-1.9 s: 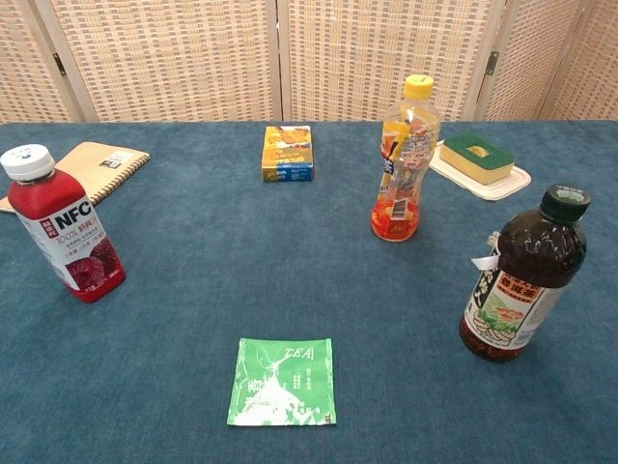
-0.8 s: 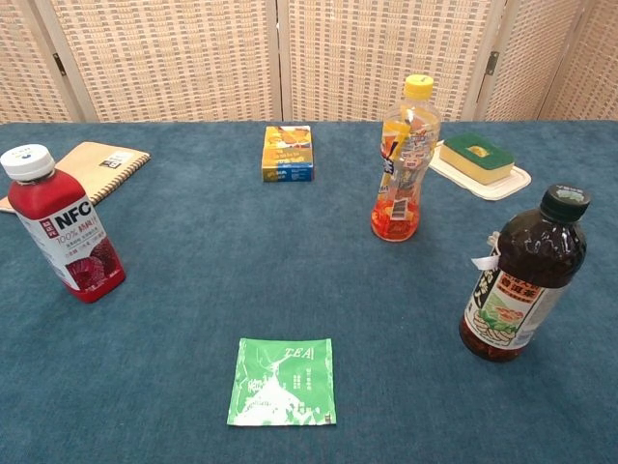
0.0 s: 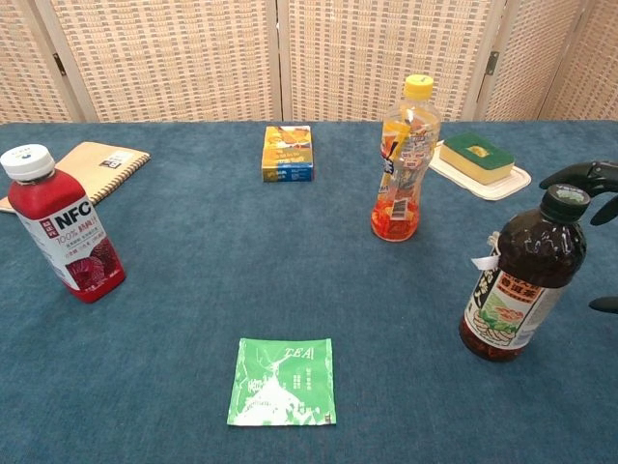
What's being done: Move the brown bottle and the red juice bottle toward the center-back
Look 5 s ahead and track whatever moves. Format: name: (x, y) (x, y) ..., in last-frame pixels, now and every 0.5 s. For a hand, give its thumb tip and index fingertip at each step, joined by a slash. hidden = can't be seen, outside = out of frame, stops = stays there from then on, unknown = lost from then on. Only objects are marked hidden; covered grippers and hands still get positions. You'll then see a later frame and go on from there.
brown tea bottle: (522, 276) (522, 276) (522, 276) (528, 259) (535, 205) (527, 171) (515, 153) (504, 152) (499, 161) (499, 170) (499, 174)
right robot hand: (590, 304)/(541, 185) (566, 318)/(521, 199) (541, 318)/(505, 211) (532, 293)/(508, 209) (533, 237)/(521, 163) (524, 198)/(518, 132) (512, 175)/(510, 116) (501, 170)/(501, 117) (496, 179)/(497, 127) (495, 188)/(496, 134) (496, 192)/(500, 132)

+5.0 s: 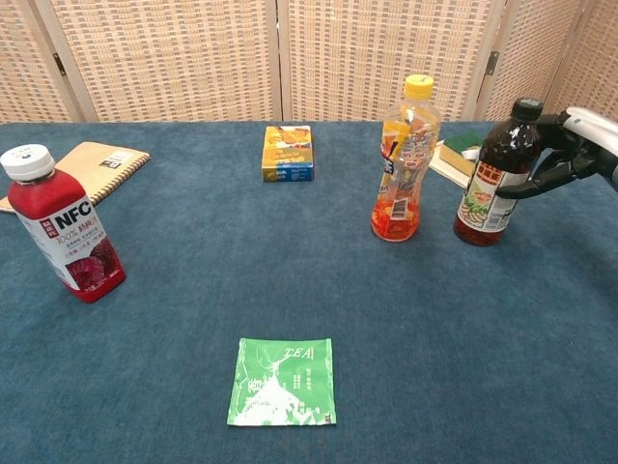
red juice bottle: (64, 225) (64, 225) (64, 225) (64, 225) (64, 225) (64, 225) (64, 225) (64, 225) (64, 225) (66, 221) (71, 199)
left robot hand: outside outside outside outside outside (0, 227)/(14, 138) (11, 235)/(32, 153) (43, 240)/(59, 161) (57, 245)/(58, 178) (68, 233)/(60, 178) (73, 215)/(64, 160)
right robot hand: (496, 192)/(500, 132) (503, 185)/(511, 101) (524, 170)/(529, 69) outside outside outside outside outside outside outside outside

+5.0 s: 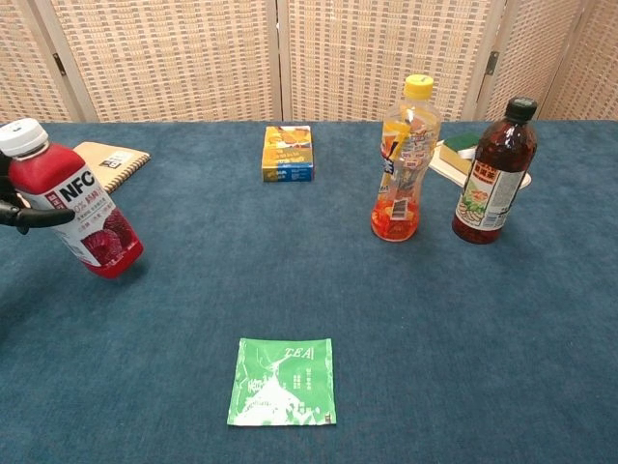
red juice bottle: (71, 199) (127, 163) (165, 156) (201, 151) (236, 158) (263, 161) (268, 173) (271, 171) (268, 171) (262, 171) (258, 170)
left robot hand: (73, 215)/(64, 160) (131, 182)/(115, 123) (172, 175)/(160, 116) (210, 169)/(200, 110) (243, 177)/(238, 116) (269, 180)/(267, 119) (277, 189)/(274, 130) (281, 188)/(277, 129) (278, 188)/(273, 129) (270, 190)/(266, 125) (260, 189)/(258, 118)

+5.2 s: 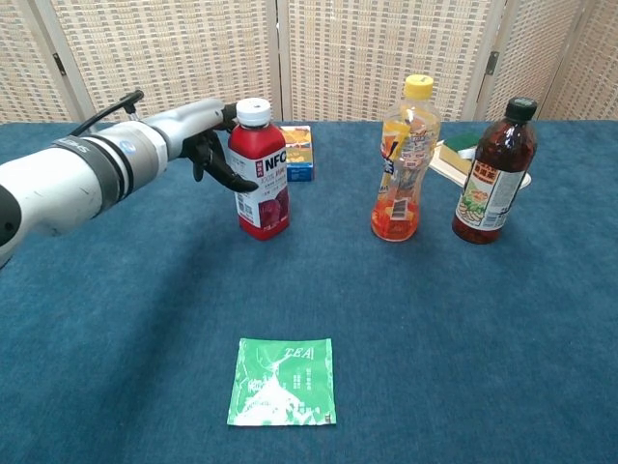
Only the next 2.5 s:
left robot hand: (257, 187)/(256, 115) (214, 176)/(216, 100) (136, 189)/(148, 98) (71, 208)/(95, 104) outside outside

